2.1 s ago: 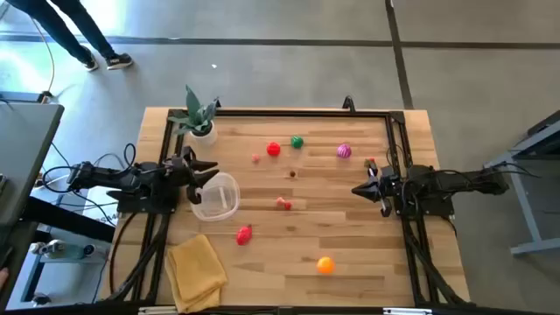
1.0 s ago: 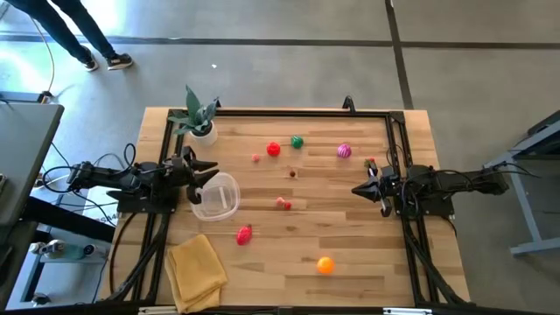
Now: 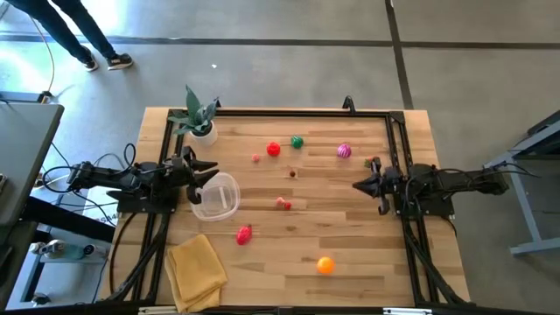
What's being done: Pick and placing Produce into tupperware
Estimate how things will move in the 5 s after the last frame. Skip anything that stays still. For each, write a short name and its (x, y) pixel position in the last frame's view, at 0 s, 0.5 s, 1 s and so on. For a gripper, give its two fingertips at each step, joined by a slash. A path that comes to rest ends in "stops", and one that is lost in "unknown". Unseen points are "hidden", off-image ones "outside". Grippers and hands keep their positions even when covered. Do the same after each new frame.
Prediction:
clear plastic tupperware: (214, 196) (214, 196) (214, 196) (214, 196) (214, 196) (214, 196) (214, 196) (219, 195) (228, 193) (239, 192) (254, 197)
robot's left gripper: (219, 165)/(220, 171) (219, 165)/(220, 170) (219, 164)/(219, 169) (207, 165)/(205, 171) (211, 164)/(211, 169) (224, 176)/(225, 181) (217, 192)/(219, 197) (228, 186)/(230, 191) (243, 183)/(245, 188) (255, 187)/(257, 192) (270, 197)/(271, 203)
robot's right gripper: (353, 181)/(353, 181) (358, 160)/(358, 160) (357, 164)/(357, 164) (371, 163)/(371, 163) (374, 155)/(374, 155) (364, 168)/(364, 168) stops

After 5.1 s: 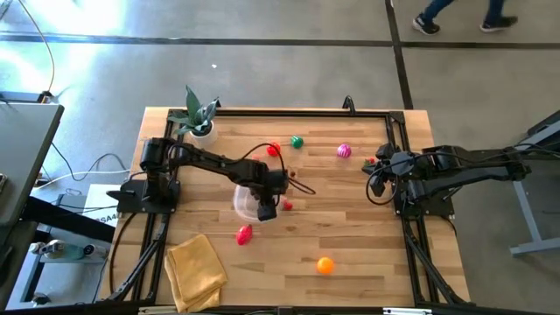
robot's left gripper: (271, 201)/(272, 206) (278, 198)/(279, 203) (277, 180)/(278, 184) (273, 189)/(274, 193) (268, 210)/(269, 216) (267, 207)/(267, 212) (260, 185)/(261, 191) (239, 187)/(241, 193) (226, 195)/(227, 200) (229, 213)/(230, 218) (218, 207)/(222, 212)

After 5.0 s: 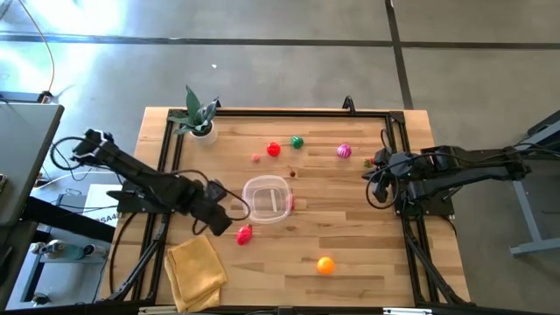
robot's left gripper: (218, 207)/(222, 212) (231, 215)/(235, 220) (233, 222)/(238, 227) (233, 224)/(239, 227) (240, 230)/(246, 233) (241, 231)/(247, 233) (236, 229)/(247, 234) stops

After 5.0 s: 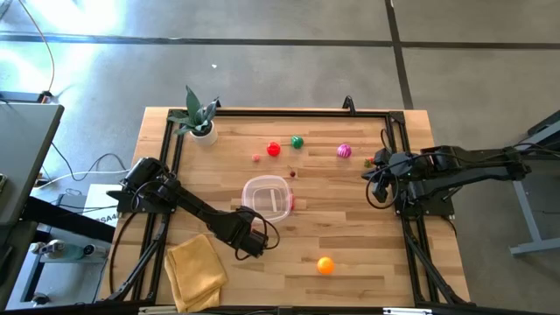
pink toy dragon fruit: hidden hidden (252, 209) (264, 191) (260, 195) (259, 198) (258, 200) stops
robot's left gripper: (240, 231)/(251, 236) (240, 229)/(251, 234) (251, 203)/(262, 208) (261, 188)/(272, 195) (260, 189)/(270, 195) (258, 192)/(268, 198) (256, 194)/(266, 200) (255, 193)/(267, 201) (258, 190)/(271, 199) (268, 163)/(281, 176) (264, 139)/(279, 148)

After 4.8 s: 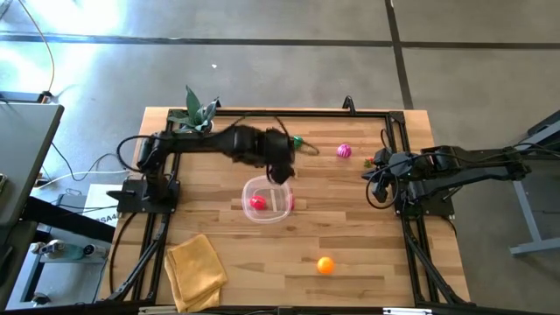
robot's left gripper: (264, 149)/(278, 161) (267, 123)/(282, 131) (266, 136)/(279, 142) (266, 143)/(280, 148) (267, 145)/(281, 150) (266, 145)/(282, 152) (267, 149)/(282, 156) (269, 149)/(282, 155) (270, 149)/(281, 155) (269, 149)/(280, 155) (266, 141)/(278, 148)

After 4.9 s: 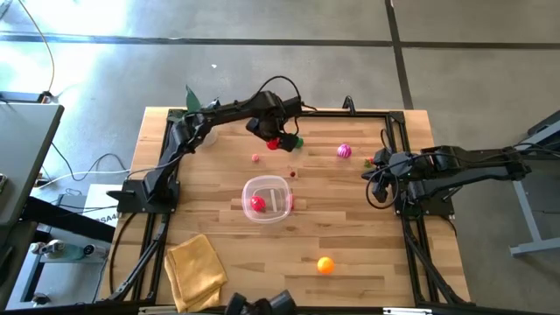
red toy tomato: (273, 143) (267, 161) (270, 187) (270, 192) stops
robot's left gripper: (267, 142)/(279, 148) (260, 154)/(273, 164) (267, 180)/(278, 191) (265, 193)/(276, 202) (266, 194)/(277, 203) (267, 193)/(278, 202) (265, 191)/(278, 202) (265, 180)/(277, 190) (250, 143)/(263, 148) (251, 151)/(265, 156) (247, 152)/(263, 159)

